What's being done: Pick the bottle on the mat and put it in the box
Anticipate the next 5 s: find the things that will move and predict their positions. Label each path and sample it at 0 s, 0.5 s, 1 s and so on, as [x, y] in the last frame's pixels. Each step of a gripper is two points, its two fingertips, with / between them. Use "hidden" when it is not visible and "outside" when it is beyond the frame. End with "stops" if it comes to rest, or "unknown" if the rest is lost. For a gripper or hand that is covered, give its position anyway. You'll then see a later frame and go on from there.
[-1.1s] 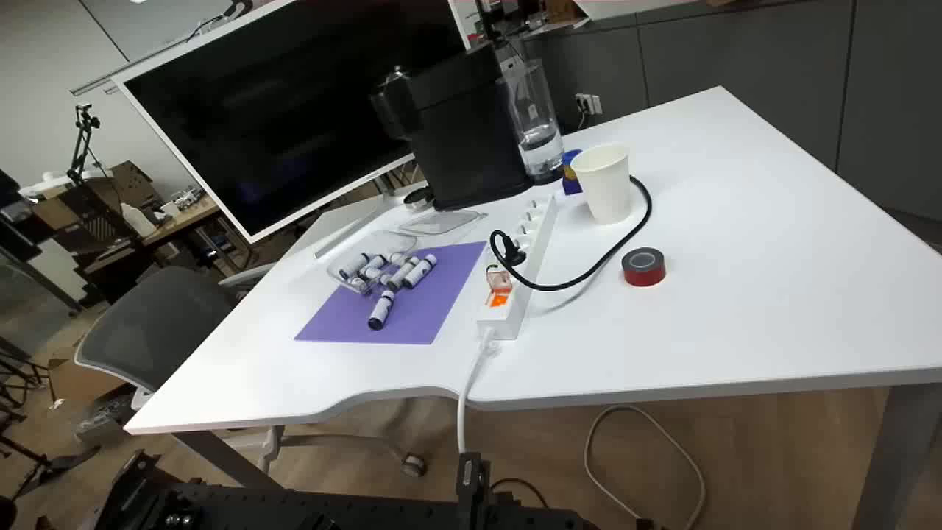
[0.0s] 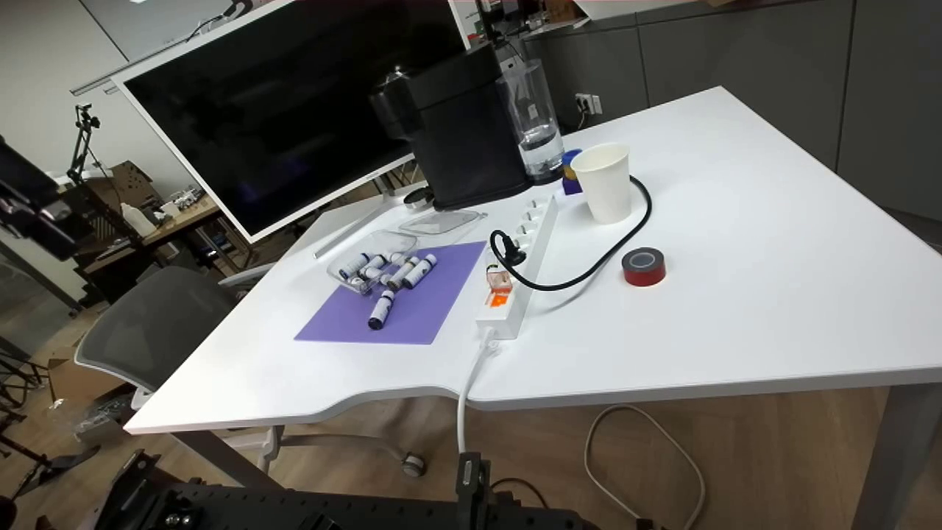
small white bottle with dark cap: [381, 309] [381, 309] [381, 309] [381, 309] [381, 309] [381, 309] [381, 309] [381, 302] [381, 293] [376, 255] [378, 234]
black robot gripper: [63, 256]/[85, 239] [173, 267]/[208, 261] [261, 281]/[306, 280] [281, 284]/[327, 274] [318, 293]/[366, 271] [340, 306]/[383, 286] [359, 316]/[390, 301] [366, 309]/[391, 298] [370, 296]/[390, 288] [367, 256]/[386, 250] [369, 238]/[387, 229]

